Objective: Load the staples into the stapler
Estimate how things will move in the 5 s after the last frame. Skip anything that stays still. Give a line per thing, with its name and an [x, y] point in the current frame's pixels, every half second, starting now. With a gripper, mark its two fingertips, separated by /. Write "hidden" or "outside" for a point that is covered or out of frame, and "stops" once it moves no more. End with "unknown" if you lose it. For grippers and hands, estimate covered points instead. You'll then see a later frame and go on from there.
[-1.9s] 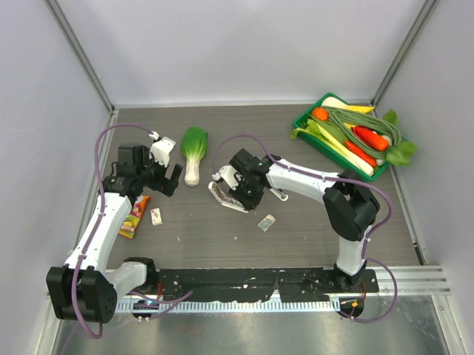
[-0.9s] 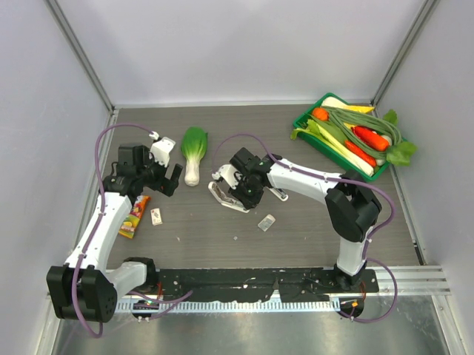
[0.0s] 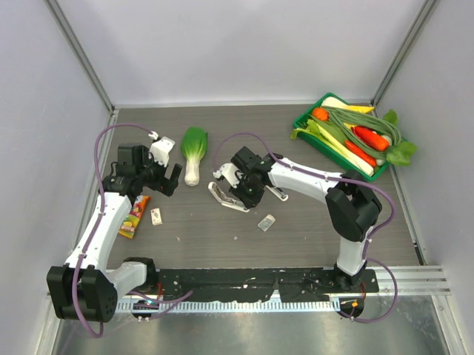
robot's right gripper: [248, 207]/[249, 204] [248, 207]/[250, 204] [249, 207]/[250, 204] [248, 207]/[250, 204] [248, 207]/[249, 204] [248, 207]/[249, 204] [248, 207]/[249, 204] [246, 207]/[248, 203] [246, 208]/[248, 203] [253, 195]/[255, 190] [254, 191]/[253, 185]

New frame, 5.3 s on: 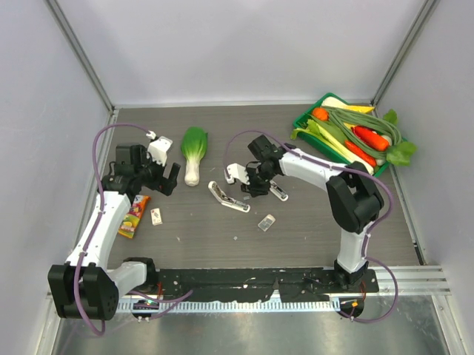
robot's left gripper: [153, 171]/[176, 183] [153, 171]/[176, 183] [153, 172]/[175, 183] [153, 172]/[175, 183] [153, 172]/[176, 183] [153, 172]/[176, 184] [154, 172]/[176, 184] [154, 172]/[176, 183] [155, 172]/[177, 184] [174, 162]/[191, 177] [226, 171]/[223, 195]
robot's right gripper: [253, 196]/[251, 190] [251, 199]/[249, 193] [248, 206]/[246, 198] [243, 214]/[241, 205] [242, 214]/[240, 204] [247, 206]/[245, 195] [247, 211]/[244, 201] [244, 211]/[242, 205] [244, 210]/[243, 206] [249, 197]/[248, 194] [251, 191]/[250, 188]

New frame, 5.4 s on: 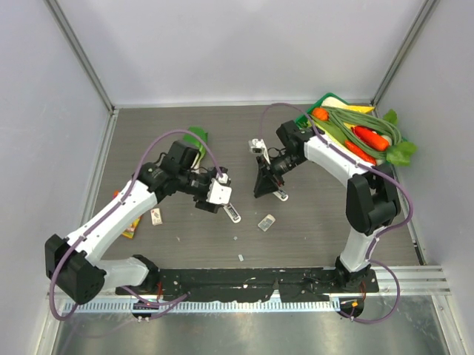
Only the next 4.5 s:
small silver staple strip: [241, 257] [241, 257] hidden hidden hidden hidden hidden hidden [250, 209] hidden
robot's left gripper: [230, 184]/[224, 206] [179, 179]/[188, 205] [135, 182]/[159, 196] [135, 182]/[159, 194] [135, 184]/[159, 196] [136, 184]/[159, 195] [145, 183]/[167, 197] [187, 180]/[193, 206] [234, 194]/[225, 218] [248, 201]/[239, 219]
robot's right gripper: [255, 197]/[254, 193] [254, 235]/[248, 225] [251, 249]/[240, 242] [249, 255]/[237, 253] [245, 257]/[237, 257] [244, 258]/[240, 258] [241, 250]/[238, 249] [251, 220]/[249, 217] [252, 210]/[250, 208] [251, 209]/[249, 206]

